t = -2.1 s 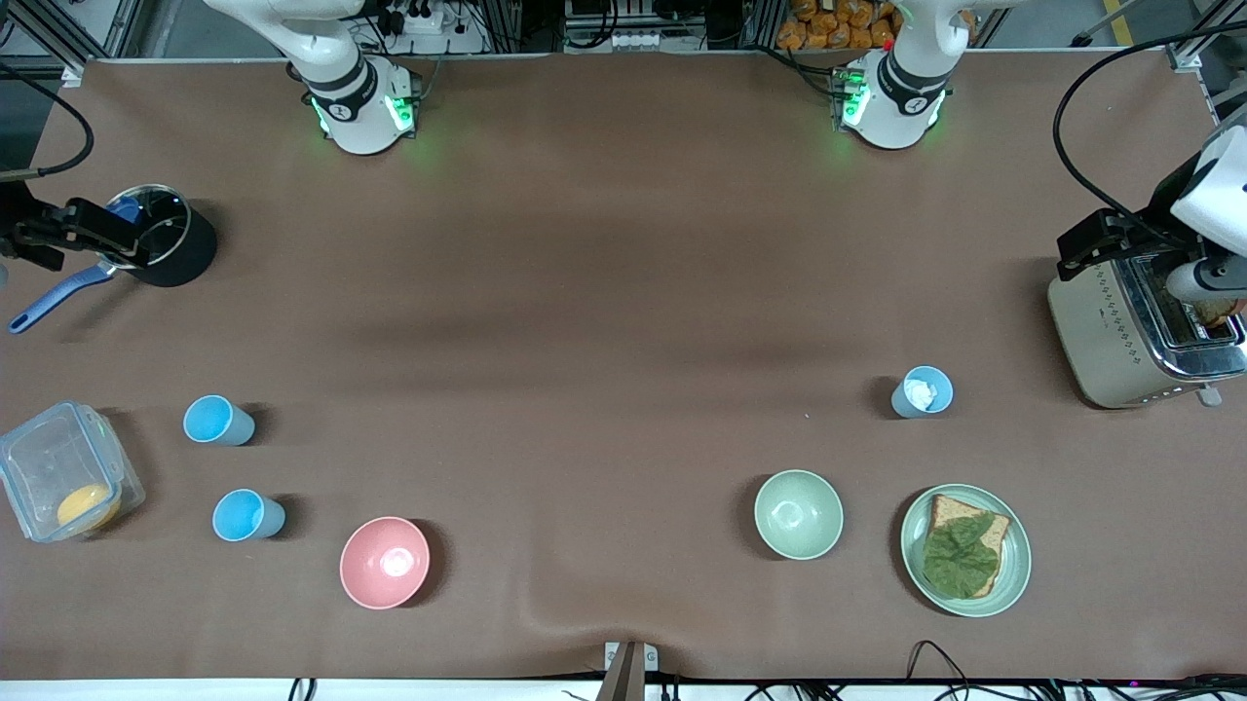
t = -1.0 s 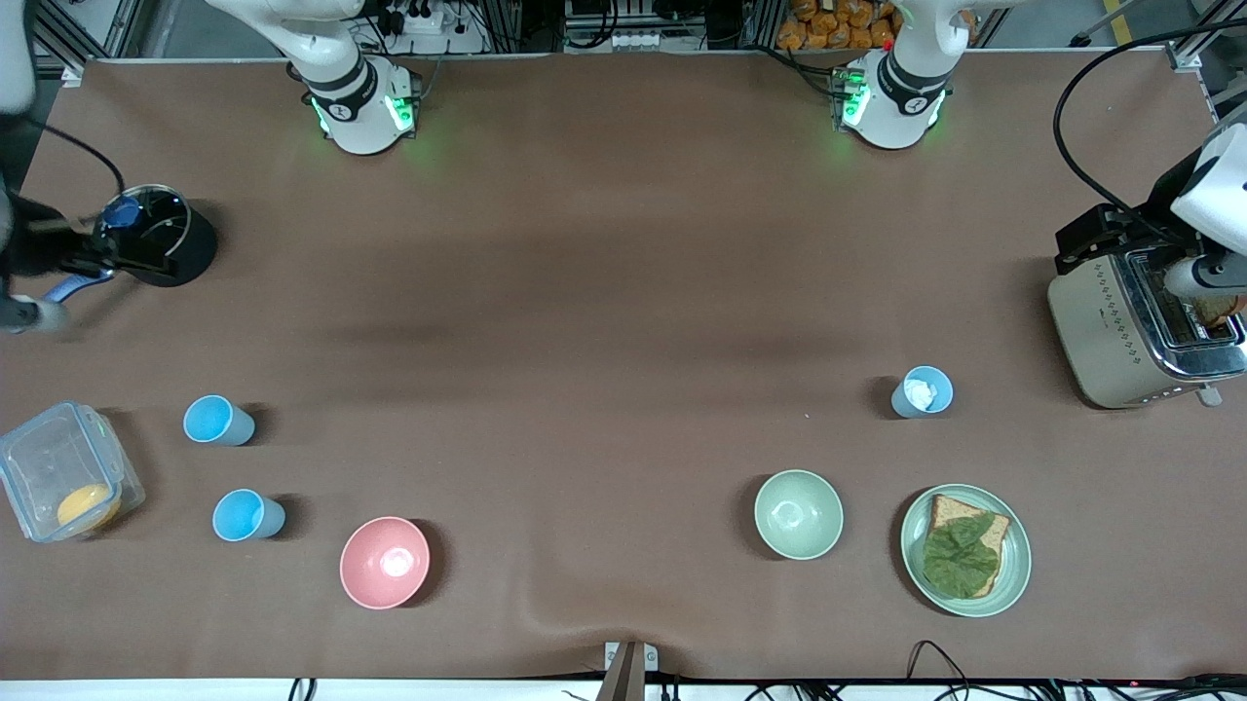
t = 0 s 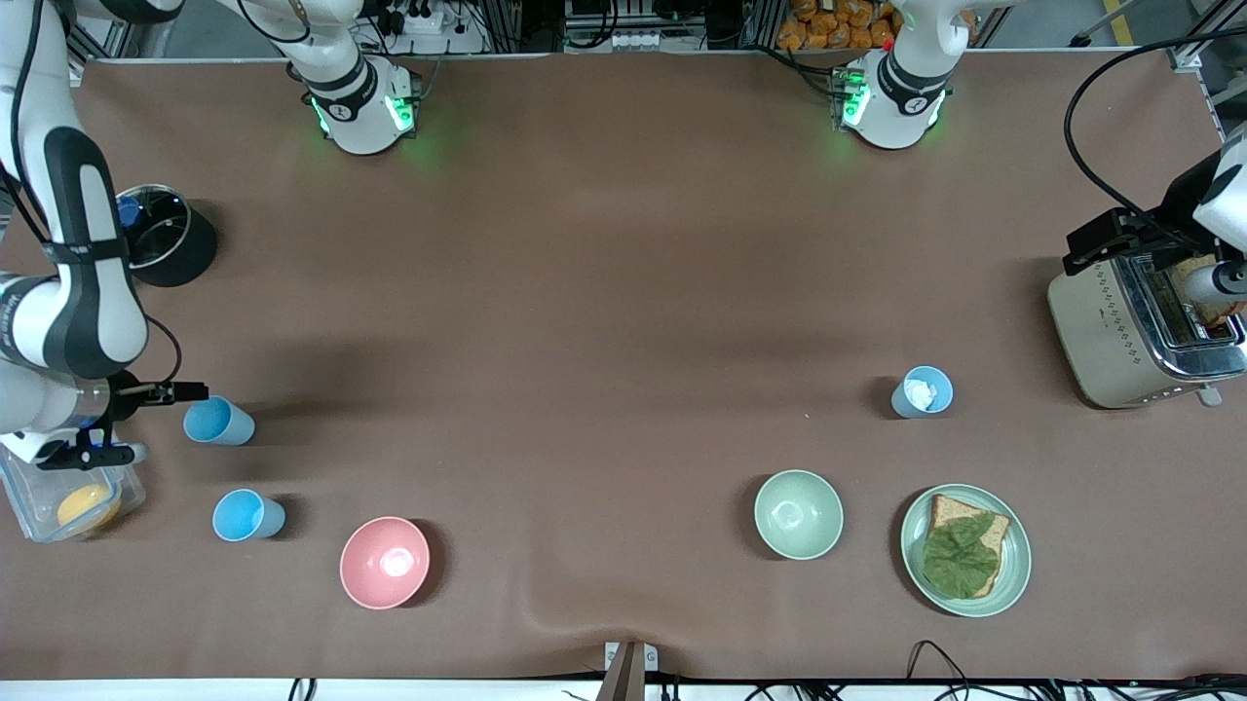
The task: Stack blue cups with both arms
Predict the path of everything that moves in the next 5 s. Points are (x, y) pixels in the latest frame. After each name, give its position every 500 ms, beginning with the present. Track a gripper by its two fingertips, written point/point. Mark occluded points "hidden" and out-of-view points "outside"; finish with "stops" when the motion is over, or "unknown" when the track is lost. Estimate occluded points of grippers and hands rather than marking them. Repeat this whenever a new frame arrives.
blue cup: (216, 421) (216, 421) (217, 420) (220, 415) (223, 413) (227, 411) (228, 411) (228, 411) (231, 411) (247, 411) (257, 411)
robot's left gripper: (1070, 268)/(1152, 263) (1069, 266)/(1150, 261) (1068, 265)/(1149, 260) (1065, 267)/(1145, 262) (1063, 267)/(1143, 262) (1062, 267)/(1142, 262) (1062, 267)/(1142, 262) (1062, 267)/(1142, 262) (1061, 268)/(1140, 263) (1026, 315)/(1095, 309) (975, 354)/(1035, 349)
robot's right gripper: (145, 393)/(201, 389) (151, 409)/(206, 404) (178, 417)/(215, 413) (198, 416)/(201, 415) (199, 412)/(201, 412) (207, 413)/(210, 413) (207, 412)/(209, 412) (207, 412)/(209, 411) (209, 411)/(211, 411) (230, 409)/(232, 409) (244, 410)/(246, 410)

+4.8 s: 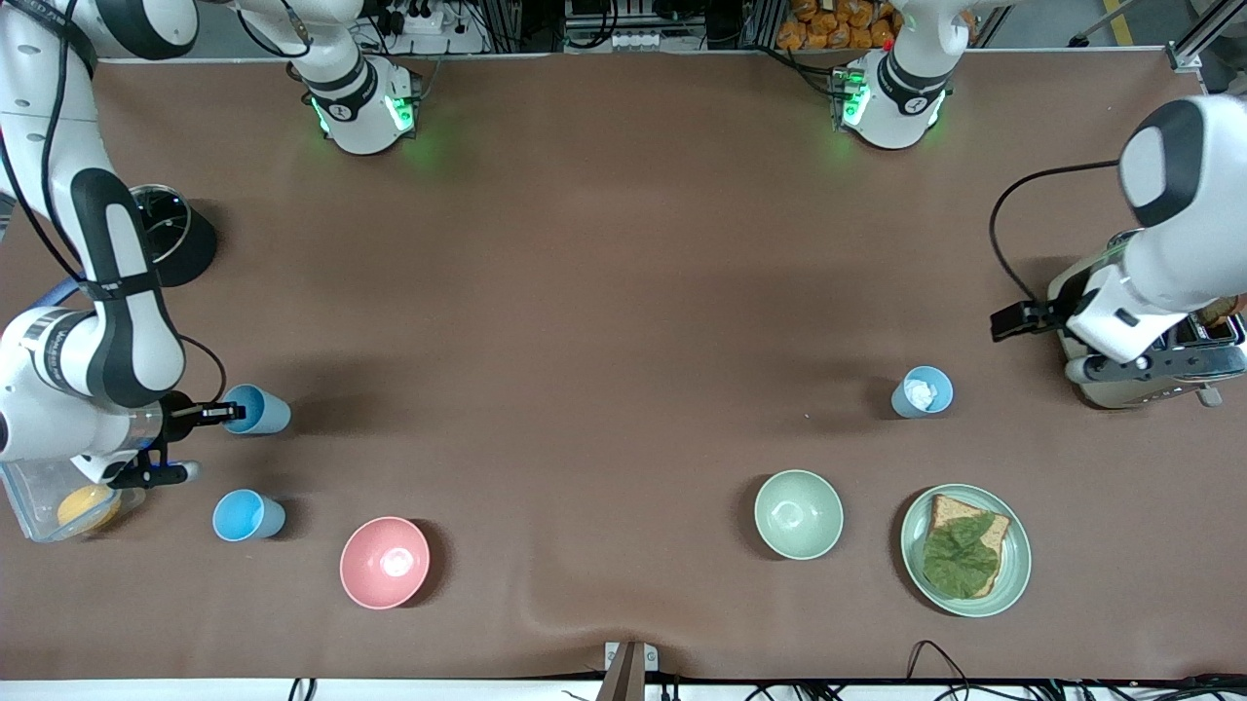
blue cup: (255, 411) (259, 411) (261, 411) (261, 411) (261, 411) (263, 411) (266, 410) (269, 409) (296, 394) (336, 362) (419, 332)
pale blue cup with white patch: (922, 391) (922, 391) (917, 392) (898, 393) (879, 395) (830, 384) (744, 358) (658, 332) (603, 312) (588, 302) (588, 302)
robot's left gripper: (995, 338)/(1060, 332) (953, 371)/(1010, 366) (940, 394)/(992, 388) (937, 395)/(967, 393) (927, 397)/(929, 397) (836, 389)/(838, 389) (724, 352)/(726, 351) (662, 322)/(663, 321) (610, 298)/(612, 297) (596, 295)/(605, 290) (588, 292)/(630, 268)
robot's right gripper: (237, 409)/(239, 409) (244, 410)/(247, 410) (243, 410)/(246, 409) (243, 409)/(245, 409) (243, 409)/(245, 409) (243, 409)/(245, 408) (242, 408)/(244, 408) (245, 408)/(247, 408) (265, 400)/(267, 400) (317, 353)/(319, 353) (397, 324)/(400, 324)

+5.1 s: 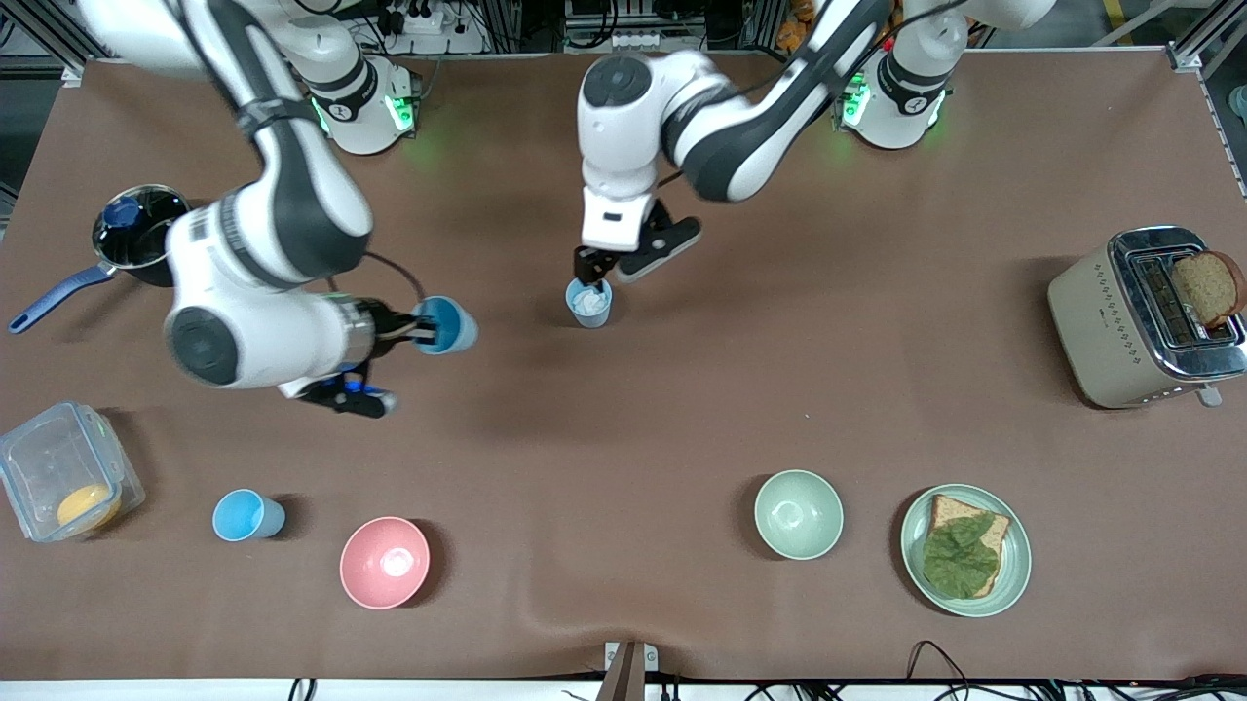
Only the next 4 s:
blue cup: (446, 325) (530, 316) (582, 297) stops
robot's left gripper: (598, 286)/(644, 258) (703, 304)/(757, 272) (879, 314)/(948, 290) (1002, 301)/(1078, 282) (1112, 274)/(1195, 266) (1120, 266)/(1203, 259) (1116, 250)/(1201, 244) stops
robot's right gripper: (422, 318)/(424, 318) (510, 308)/(513, 308) (562, 290)/(564, 290) (573, 272)/(575, 272) (567, 271)/(571, 272) (510, 277)/(551, 289) (297, 323)/(360, 324) (159, 241)/(233, 235) (112, 238)/(191, 229)

